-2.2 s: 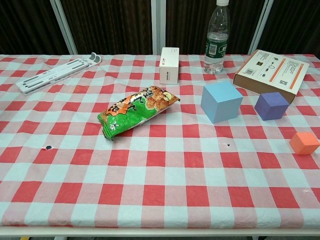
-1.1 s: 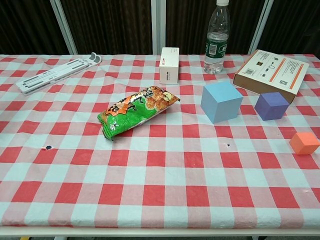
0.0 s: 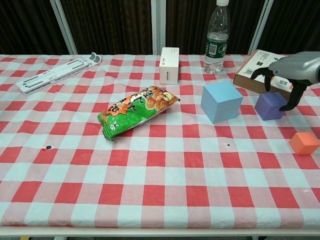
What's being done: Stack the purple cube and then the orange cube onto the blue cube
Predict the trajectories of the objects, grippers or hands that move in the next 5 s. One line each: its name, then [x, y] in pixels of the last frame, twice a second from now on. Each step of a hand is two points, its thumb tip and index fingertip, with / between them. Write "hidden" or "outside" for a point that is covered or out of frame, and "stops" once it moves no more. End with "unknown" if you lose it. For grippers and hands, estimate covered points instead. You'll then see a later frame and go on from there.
purple cube: [271, 106] [272, 106] [269, 101] [255, 72] [239, 55] [231, 76] [230, 80] [228, 81] stops
five-fingered robot hand: [281, 109]/[268, 90] [277, 111]/[268, 93] [274, 105]/[268, 88] [261, 77]/[254, 58] [244, 59]/[237, 40] [235, 79]/[229, 61] [234, 84]/[227, 66] [232, 84]/[224, 66] [243, 80]/[230, 60] [294, 63]/[285, 44] [319, 126]/[316, 106]

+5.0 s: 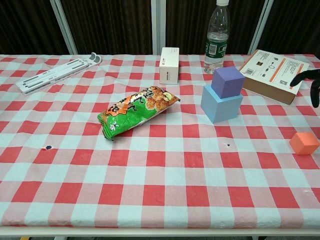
orange cube: [305, 143] [305, 143] [305, 143] [305, 143] [305, 143] [305, 131] [289, 79] [261, 54] [246, 57] [240, 58] [234, 62]
five-fingered robot hand: [319, 126]/[316, 106] [319, 143]/[311, 122] [317, 152]/[305, 131] [306, 149]/[298, 131] [307, 150]/[301, 133] [307, 138]/[303, 121] [290, 85]/[287, 67] [261, 59]/[259, 41] [246, 60]/[242, 44] [239, 62]/[233, 46] [233, 65]/[227, 50]

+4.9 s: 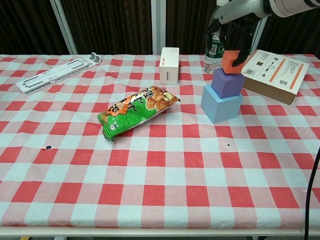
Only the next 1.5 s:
five-fingered robot hand: [233, 64]/[226, 50] [234, 67]/[227, 53] [234, 69]/[222, 53] [233, 68]/[214, 49]

